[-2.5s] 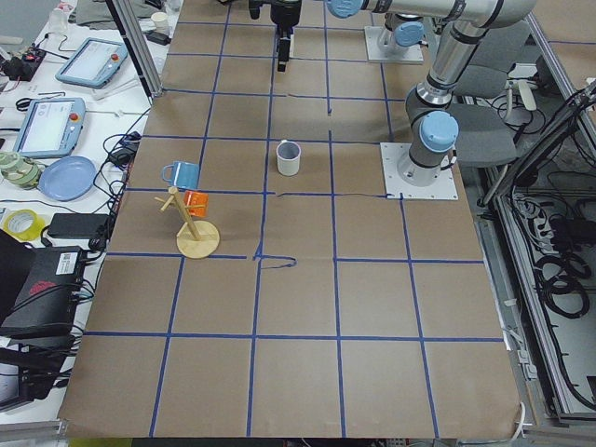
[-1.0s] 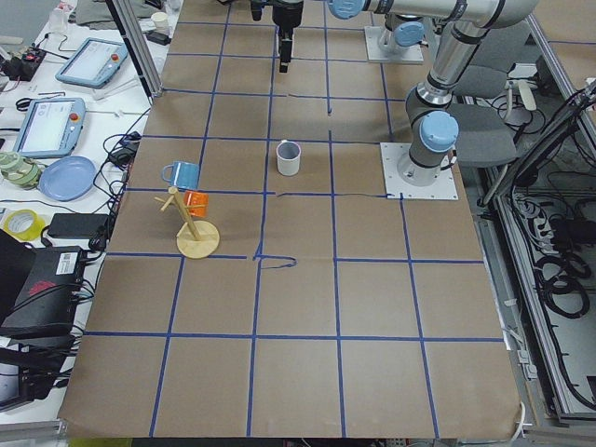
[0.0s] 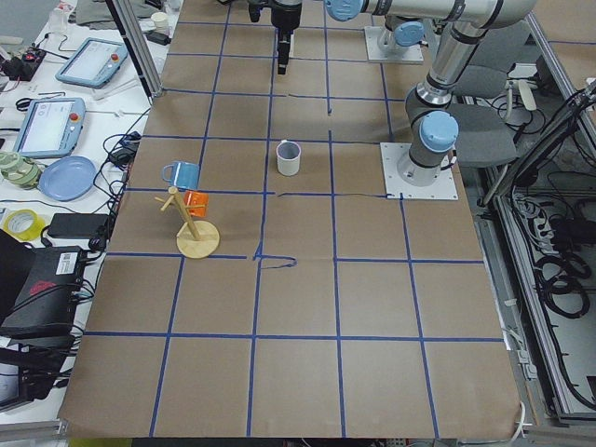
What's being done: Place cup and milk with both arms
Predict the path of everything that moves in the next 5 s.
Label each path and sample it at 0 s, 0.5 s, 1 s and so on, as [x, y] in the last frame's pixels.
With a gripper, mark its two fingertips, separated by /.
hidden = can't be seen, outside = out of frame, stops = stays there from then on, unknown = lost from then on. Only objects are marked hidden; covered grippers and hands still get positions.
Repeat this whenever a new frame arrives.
white mug: [289, 158] [289, 158] [289, 158] [289, 158] [289, 158] [289, 149] [291, 121] [293, 93] [297, 86] [301, 87] [303, 88]
robot's left gripper: [282, 75]/[282, 58] [278, 97]/[279, 78] [278, 154]/[278, 132] [284, 170]/[284, 149] [287, 174]/[287, 157] [287, 164]/[287, 162] [285, 136]/[285, 135] [292, 99]/[292, 98] [303, 86]/[303, 85] [306, 91]/[306, 90] [302, 91]/[299, 82]
robot's right gripper: outside outside outside outside outside outside outside outside outside outside [278, 6]/outside

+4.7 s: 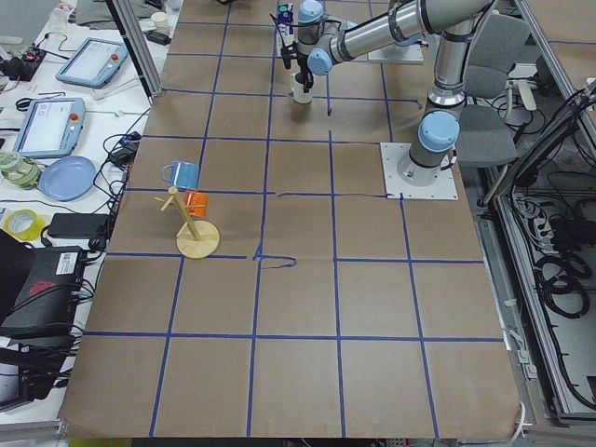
blue and white milk carton: [285, 31] [285, 31] [285, 31] [285, 31] [284, 31] [282, 31] [285, 39] [296, 55] [299, 57] [302, 60] [303, 61]
robot's left gripper: [306, 93]/[305, 87] [297, 89]/[294, 77] [281, 80]/[280, 65] [277, 68]/[278, 49] stops
robot's right gripper: outside [280, 11]/outside [285, 18]/[284, 6] [288, 22]/[287, 11] [288, 22]/[288, 16] [284, 19]/[284, 14] [286, 28]/[286, 23] [300, 44]/[300, 38] [305, 49]/[305, 44] [305, 51]/[305, 40] [297, 40]/[297, 26]

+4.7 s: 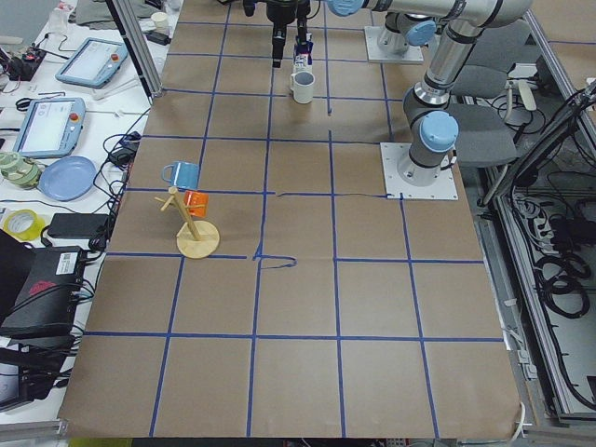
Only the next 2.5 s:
robot's right gripper: [304, 50]/[305, 38] [289, 28]/[291, 14] outside outside outside outside

